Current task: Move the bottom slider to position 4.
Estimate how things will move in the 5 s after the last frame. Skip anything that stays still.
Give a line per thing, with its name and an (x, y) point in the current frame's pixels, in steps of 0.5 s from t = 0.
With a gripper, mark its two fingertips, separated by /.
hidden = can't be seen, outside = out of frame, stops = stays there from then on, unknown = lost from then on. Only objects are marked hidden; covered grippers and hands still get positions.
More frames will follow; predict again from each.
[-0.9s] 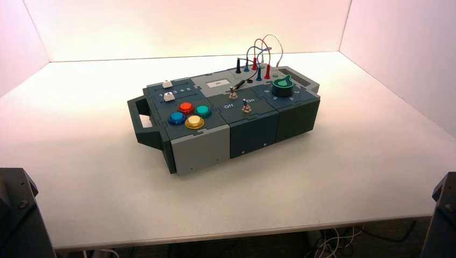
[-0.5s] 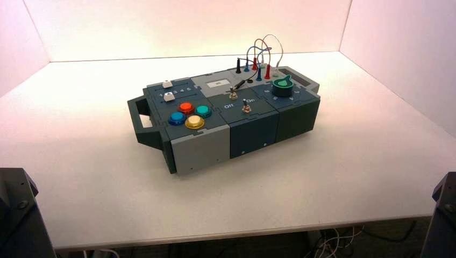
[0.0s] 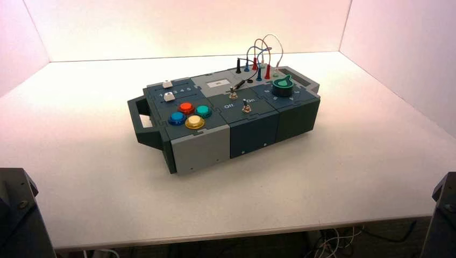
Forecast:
white slider knob: (169, 97) (169, 97) (169, 97) (169, 97) (170, 96) (174, 95) (179, 94) (181, 94) stops
robot's left gripper: outside (113, 19)/(113, 19) (136, 65)/(137, 65) (152, 84)/(152, 84) (158, 93)/(159, 93) (166, 95)/(166, 95) (173, 94)/(173, 94) (175, 95)/(175, 95) (176, 94)/(176, 94) (176, 95)/(176, 95) (168, 76)/(168, 76)

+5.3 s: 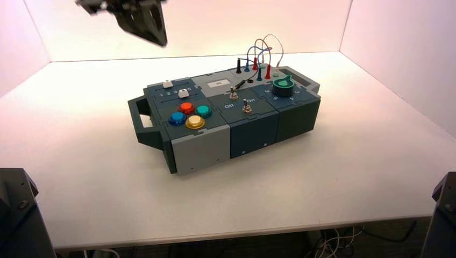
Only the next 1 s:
robot's left gripper: (161, 40)/(161, 40) outside outside

